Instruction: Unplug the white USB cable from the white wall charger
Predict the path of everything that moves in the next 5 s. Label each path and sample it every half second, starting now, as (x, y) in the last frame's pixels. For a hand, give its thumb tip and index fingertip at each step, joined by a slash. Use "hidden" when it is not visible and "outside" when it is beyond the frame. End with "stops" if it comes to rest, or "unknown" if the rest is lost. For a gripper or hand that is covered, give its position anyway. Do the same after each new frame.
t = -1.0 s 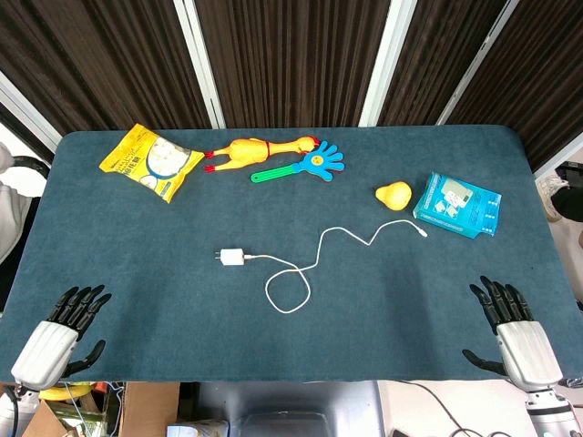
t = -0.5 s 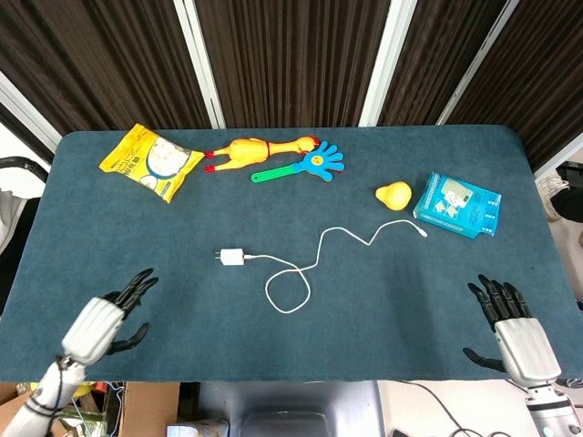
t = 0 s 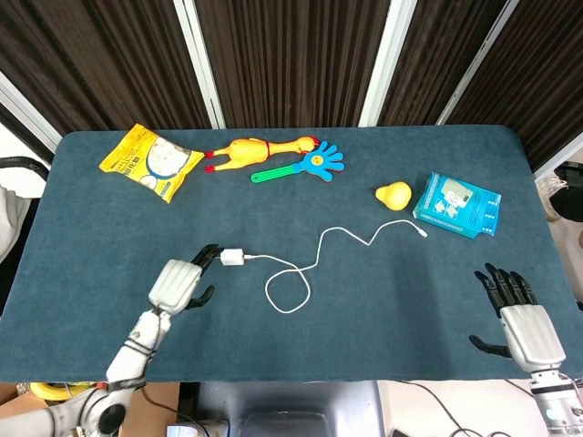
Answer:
white wall charger: (231, 257) (231, 257) (231, 257) (238, 257) (241, 267) (235, 275) (232, 276) (231, 279) stops
left robot hand: (212, 288)/(223, 249) (229, 270)/(238, 241) (230, 268)/(234, 242) (236, 268)/(239, 245) (241, 277)/(243, 255) (234, 285)/(236, 262) (231, 285)/(233, 263) (230, 288)/(232, 266) stops
right robot hand: (470, 337)/(475, 272) (480, 332)/(489, 266) (481, 331)/(490, 266) (480, 331)/(489, 267) (430, 317)/(427, 252) (339, 295)/(333, 253) (269, 286)/(267, 261) (253, 283)/(251, 268) (250, 284)/(250, 271) stops

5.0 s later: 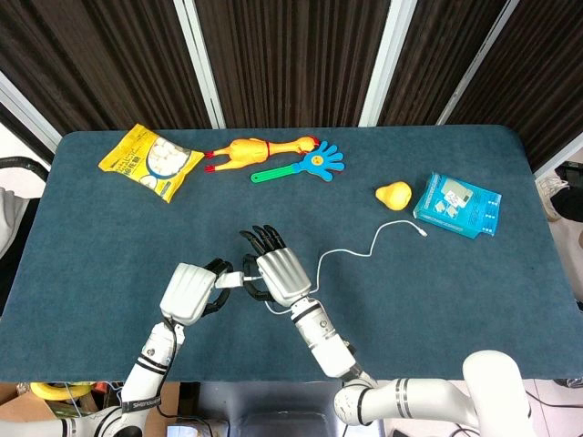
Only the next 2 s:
white wall charger: (229, 280) (229, 278) (220, 273) (206, 276) (208, 279)
white USB cable: (318, 270) (320, 269) (334, 268) (359, 266) (366, 259)
left robot hand: (228, 290)/(231, 268) (227, 288)/(230, 266) (218, 283)/(221, 262) (204, 286)/(207, 264) (205, 288)/(210, 267)
right robot hand: (246, 284)/(247, 272) (255, 280)/(256, 269) (293, 270)/(294, 259) (351, 260)/(351, 248) (357, 260)/(350, 233)

